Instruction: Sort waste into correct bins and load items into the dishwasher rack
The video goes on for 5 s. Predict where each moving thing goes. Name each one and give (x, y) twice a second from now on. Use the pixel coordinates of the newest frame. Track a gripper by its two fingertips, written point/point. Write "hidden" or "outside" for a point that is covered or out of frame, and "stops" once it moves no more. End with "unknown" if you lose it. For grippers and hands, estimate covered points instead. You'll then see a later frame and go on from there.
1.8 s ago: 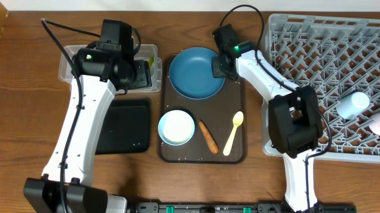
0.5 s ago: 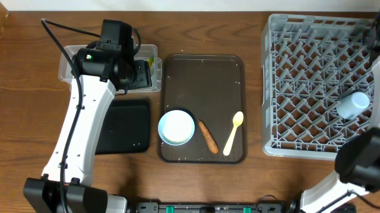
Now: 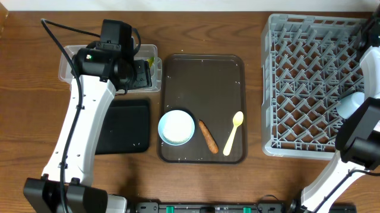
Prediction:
yellow spoon: (234, 132) (234, 132) (234, 132) (234, 132) (234, 132) (234, 132) (234, 132) (235, 132) (234, 129) (260, 98) (271, 105)
robot's right gripper: outside outside (366, 45)/outside (314, 35)/(336, 30) (231, 90)/(247, 86) (221, 130)/(238, 129) (228, 133)/(238, 133) (232, 129)/(236, 129) (231, 126)/(233, 126) (256, 91)/(258, 91) (280, 100)/(281, 100)

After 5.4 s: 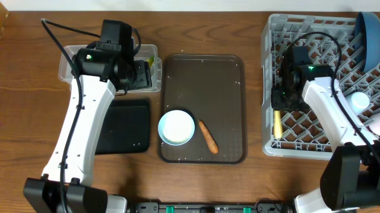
light blue bowl: (176, 127) (176, 127) (176, 127) (176, 127) (176, 125) (175, 122) (175, 120) (169, 116) (149, 108) (126, 108) (118, 106)
white rice: (176, 127) (176, 127) (176, 127) (176, 127) (176, 125) (175, 122) (175, 121) (169, 117) (149, 109) (124, 111) (113, 121)
robot's left gripper: (125, 81)/(147, 78) (125, 81)/(147, 78) (130, 82)/(153, 79) (167, 99)/(189, 99) (185, 120)/(205, 120) (190, 122)/(198, 122) (192, 120)/(192, 120) (189, 118)/(189, 118) (162, 99)/(163, 98) (134, 98)/(134, 97) (116, 97)/(116, 96)
robot's right gripper: (277, 105)/(288, 106) (266, 89)/(282, 88) (238, 91)/(254, 86) (267, 82)/(285, 82) (270, 83)/(288, 84) stops

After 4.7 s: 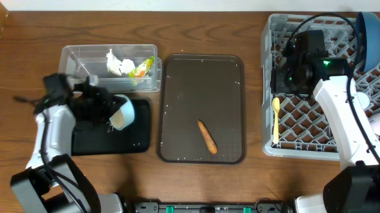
light blue bowl: (121, 112) (116, 103) (118, 104) (120, 106) (115, 101) (113, 98) (130, 96) (164, 93) (182, 80) (194, 78) (204, 83)
white rice: (117, 118) (111, 123) (114, 124) stops
robot's left gripper: (124, 100)/(125, 100) (112, 95)/(112, 95) (111, 95)/(111, 94) (111, 95)/(111, 95) (107, 90)/(107, 89) (106, 88)/(106, 88) (122, 87)/(122, 86) (171, 86)/(171, 86) (193, 77)/(194, 77) (210, 80)/(211, 80) (204, 86)/(216, 88)

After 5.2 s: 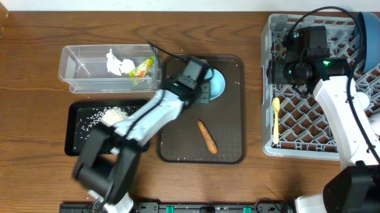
light blue bowl: (208, 85) (208, 85) (210, 85) (233, 64) (288, 38) hidden hidden hidden (330, 64) stops
robot's left gripper: (193, 89)/(206, 90) (159, 106)/(175, 106) stops
robot's right gripper: (267, 71)/(286, 71) (234, 66)/(250, 64) (223, 86)/(227, 86) (242, 68)/(242, 68) (336, 31)/(336, 31) (361, 45)/(361, 45) (353, 54)/(353, 54) (346, 63)/(346, 63) (334, 63)/(337, 61) (326, 62)/(327, 61) (337, 53)/(337, 53)

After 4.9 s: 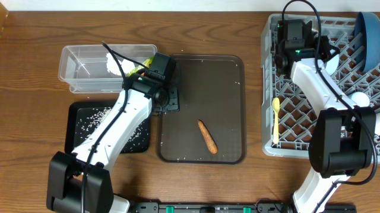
light blue bowl: (327, 62) (331, 64) (322, 68) (303, 75) (299, 78) hidden hidden hidden (297, 80) stops
orange carrot: (208, 137) (208, 137) (208, 137) (208, 137) (208, 137) (208, 137) (208, 137) (208, 137) (191, 129) (135, 112) (102, 125)
robot's left gripper: (158, 104)/(175, 103) (158, 104)/(175, 103) (158, 104)/(175, 103) (158, 105)/(174, 104) (156, 105)/(176, 104) (182, 118)/(202, 117) (199, 133)/(218, 131) (205, 136)/(212, 135) (192, 128)/(196, 128) (131, 103)/(135, 101) (92, 123)/(95, 120)
robot's right gripper: (336, 53)/(336, 53) (340, 55)/(340, 55) (330, 60)/(332, 59) (297, 73)/(310, 64) (269, 68)/(296, 56) (249, 75)/(275, 61) (249, 75)/(274, 62) (250, 73)/(276, 61) (281, 68)/(311, 65) stops

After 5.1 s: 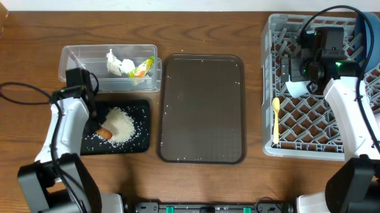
orange carrot: (97, 130) (102, 135) (101, 136) (101, 137) (101, 137) (101, 137) hidden hidden hidden hidden hidden
robot's left gripper: (93, 128)/(96, 124) (97, 134)/(100, 131) (90, 132)/(102, 122) (110, 95)/(129, 90) (108, 111)/(130, 106) (91, 118)/(121, 114) (88, 123)/(121, 119) stops
robot's right gripper: (283, 68)/(313, 66) (283, 69)/(313, 66) (283, 68)/(313, 66) (269, 53)/(296, 48) (293, 76)/(321, 78) (307, 84)/(342, 87) (297, 112)/(329, 117) (295, 118)/(327, 124) (293, 122)/(325, 128) (283, 123)/(317, 120) (281, 108)/(317, 102)

